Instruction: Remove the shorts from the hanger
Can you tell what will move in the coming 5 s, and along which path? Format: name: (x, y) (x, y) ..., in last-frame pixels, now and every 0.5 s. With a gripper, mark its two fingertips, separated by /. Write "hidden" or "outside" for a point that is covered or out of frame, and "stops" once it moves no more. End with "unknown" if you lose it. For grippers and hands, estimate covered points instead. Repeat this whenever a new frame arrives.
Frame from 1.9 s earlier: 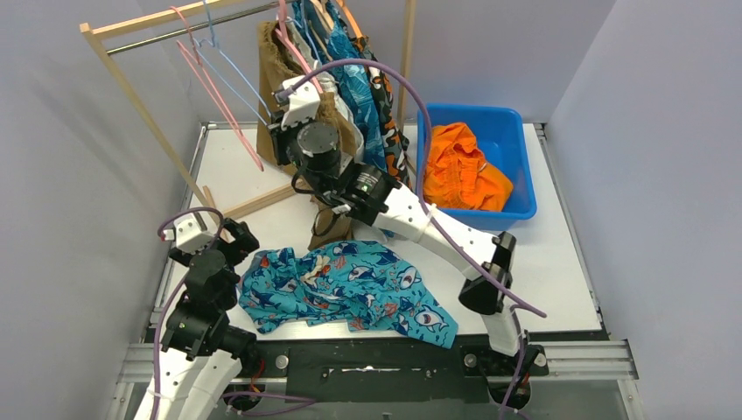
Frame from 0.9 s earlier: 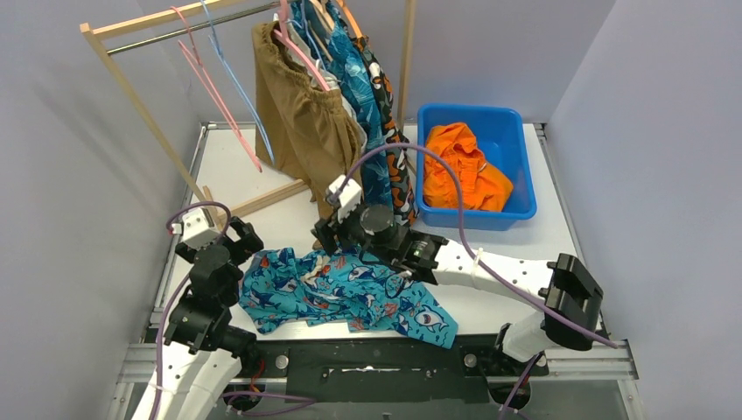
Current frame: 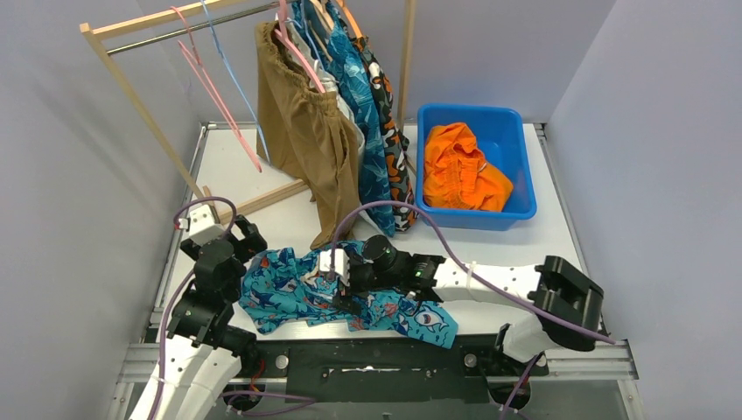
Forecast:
blue shark-print shorts: (343, 291) (344, 292) (347, 291) (349, 293) (348, 298) (347, 295) (345, 293) (351, 289) (378, 261) (407, 240) (439, 225)
robot's right gripper: (330, 306)/(330, 273) (325, 308)/(326, 286) (338, 284)/(338, 281) (376, 277)/(378, 272) (362, 298)/(371, 269) (376, 291)/(392, 259) (365, 282)/(375, 263) (380, 273)/(381, 270) (408, 244)/(411, 241) (449, 213)/(453, 212) (472, 201)/(475, 202)

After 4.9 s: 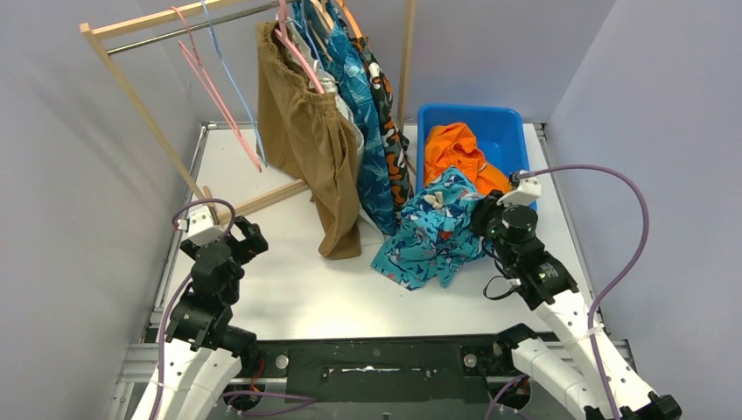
blue shark-print shorts: (436, 230) (460, 195) (465, 187) (471, 178) (473, 166) (472, 173) (471, 181) (471, 182) stops
robot's right gripper: (470, 204)/(473, 205) (497, 169)/(501, 171) (533, 81)/(538, 83) (487, 164)/(491, 164) (485, 153)/(489, 153) (460, 202)/(464, 202) (469, 170)/(491, 169) (438, 185)/(455, 185) (441, 201)/(463, 201) (452, 173)/(485, 181) (448, 181)/(476, 192)

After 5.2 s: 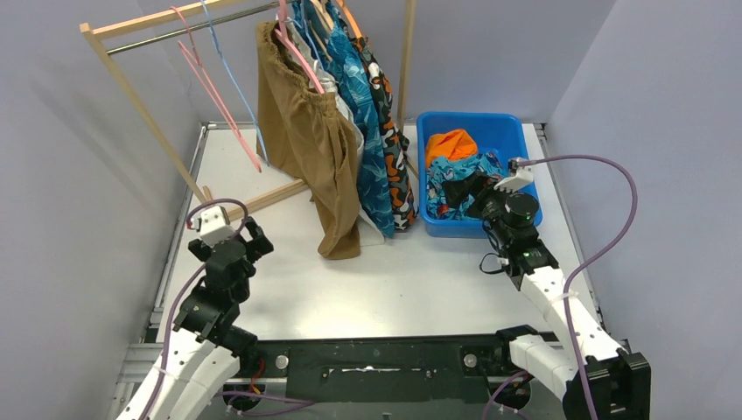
brown shorts: (308, 138) (308, 138) (308, 138) (308, 138) (308, 138) (306, 137) (302, 136) (295, 130) stops
thick pink plastic hanger: (298, 60) (298, 60) (298, 60) (298, 60) (298, 60) (297, 58) (294, 56) (284, 52) (277, 49) stops
robot's right gripper: (444, 183)/(471, 189) (400, 224)/(424, 216) (353, 215)/(383, 200) (331, 177)/(360, 163) (305, 132)/(331, 121) (303, 140)/(319, 131) (310, 116)/(329, 109) (291, 117)/(315, 107) (299, 103)/(305, 101) (296, 98)/(303, 96) (287, 103)/(294, 100)

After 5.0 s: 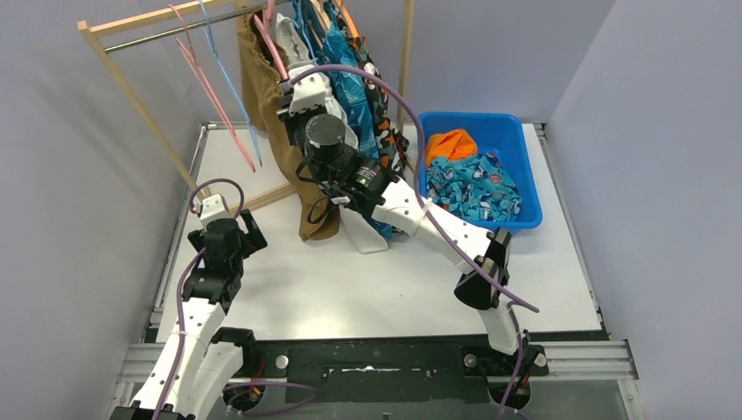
brown shorts: (291, 125) (294, 133) (297, 139) (298, 144) (286, 134) (281, 137) (298, 151) (317, 173) (326, 220) (324, 241) (317, 250)
thick pink plastic hanger: (274, 52) (275, 56) (275, 60) (269, 66) (261, 62) (254, 65) (280, 78) (299, 111) (325, 197) (329, 233) (324, 240)
robot's left gripper: (220, 244)/(253, 230) (220, 244)/(253, 230) (220, 244)/(253, 230) (222, 244)/(255, 231) (222, 244)/(255, 231) (222, 244)/(255, 231) (222, 244)/(255, 231) (221, 243)/(254, 230) (226, 245)/(259, 230) (276, 233)/(296, 225) (307, 237)/(321, 234)
robot's right gripper: (287, 102)/(294, 100) (291, 96)/(298, 94) (287, 96)/(294, 94) (297, 104)/(323, 92) (300, 112)/(307, 108) (286, 105)/(292, 102) (306, 89)/(314, 87) (325, 133)/(332, 130) (373, 226)/(378, 222) (380, 257)/(384, 255) (376, 264)/(380, 261)

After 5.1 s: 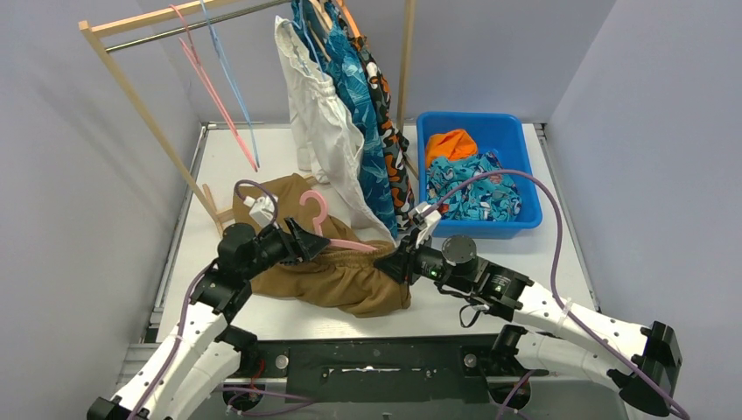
brown shorts: (315, 252) (314, 253) (314, 253) (342, 252) (374, 248) (376, 254) (360, 272) (350, 282) (349, 282) (348, 283) (344, 288)
thick pink plastic hanger: (322, 241) (320, 241) (320, 241) (337, 227) (365, 205) (365, 207) (342, 231) (334, 247) (332, 247) stops
robot's left gripper: (315, 241)/(328, 239) (303, 229)/(321, 226) (318, 231)/(325, 230) (327, 220)/(331, 220) (368, 184)/(373, 187) (387, 157)/(392, 161) (328, 222)/(334, 223) (327, 238)/(332, 239) (325, 243)/(331, 244) (313, 239)/(319, 240) (310, 239)/(316, 239)
robot's right gripper: (375, 263)/(378, 260) (373, 263)/(376, 260) (373, 262)/(377, 259) (390, 250)/(394, 246) (444, 221)/(449, 217) (475, 189)/(483, 184) (407, 245)/(415, 241) (398, 248)/(426, 235) (405, 240)/(411, 237) (428, 230)/(432, 229) (417, 233)/(427, 231)

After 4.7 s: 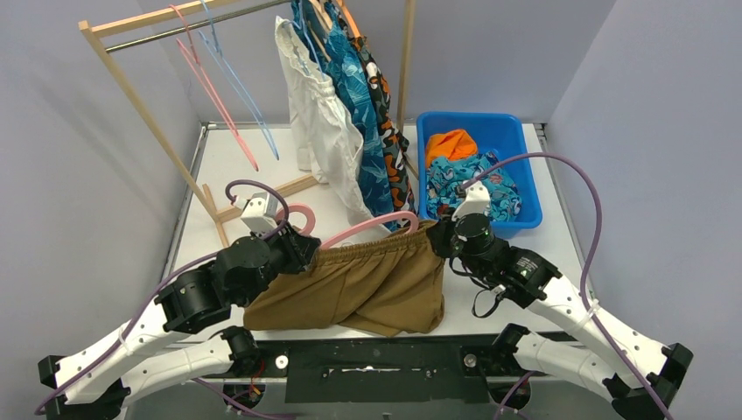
brown shorts: (349, 282) (340, 292) (340, 295) (340, 296) (340, 296) (339, 297) stops
thick pink plastic hanger: (328, 246) (327, 248) (333, 254) (336, 258) (338, 259) (339, 261) (335, 259) (344, 253) (358, 242) (366, 236) (368, 237)
robot's left gripper: (311, 238)/(317, 238) (311, 239)/(316, 239) (315, 244)/(321, 245) (319, 247)/(324, 248) (321, 248)/(326, 249) (327, 252)/(332, 253) (311, 250)/(321, 251) (296, 259)/(318, 259) (296, 266)/(320, 264) (297, 260)/(321, 258) (323, 239)/(347, 247)
robot's right gripper: (429, 231)/(433, 230) (416, 232)/(443, 225) (406, 239)/(436, 219) (407, 253)/(417, 234) (407, 256)/(419, 232) (407, 253)/(415, 240) (407, 255)/(408, 251) (412, 249)/(413, 246) (423, 231)/(424, 227) (430, 220)/(432, 217) (427, 221)/(429, 218)

